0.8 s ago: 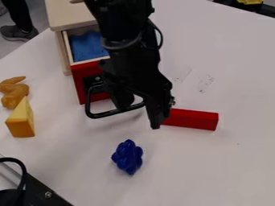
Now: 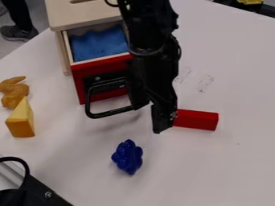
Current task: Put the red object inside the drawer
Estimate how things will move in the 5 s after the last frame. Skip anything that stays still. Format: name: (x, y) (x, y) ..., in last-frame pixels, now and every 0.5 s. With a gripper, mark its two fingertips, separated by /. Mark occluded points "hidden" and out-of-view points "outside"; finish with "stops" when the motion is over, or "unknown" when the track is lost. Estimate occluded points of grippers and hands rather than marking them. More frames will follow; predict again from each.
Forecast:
red rectangular block: (189, 119) (189, 119) (189, 119) (186, 116) (173, 100) (160, 85) (146, 69) (115, 39) (96, 26) (97, 32) (102, 41)
black robot gripper: (159, 131)/(138, 108) (178, 128)/(173, 104) (186, 132)/(185, 108) (189, 134)/(188, 108) (175, 116)/(174, 94) (162, 98)/(160, 81) (148, 80)/(147, 67) (113, 49)/(114, 37) (92, 35)/(95, 25) (94, 41)/(97, 31) (101, 49)/(103, 39)

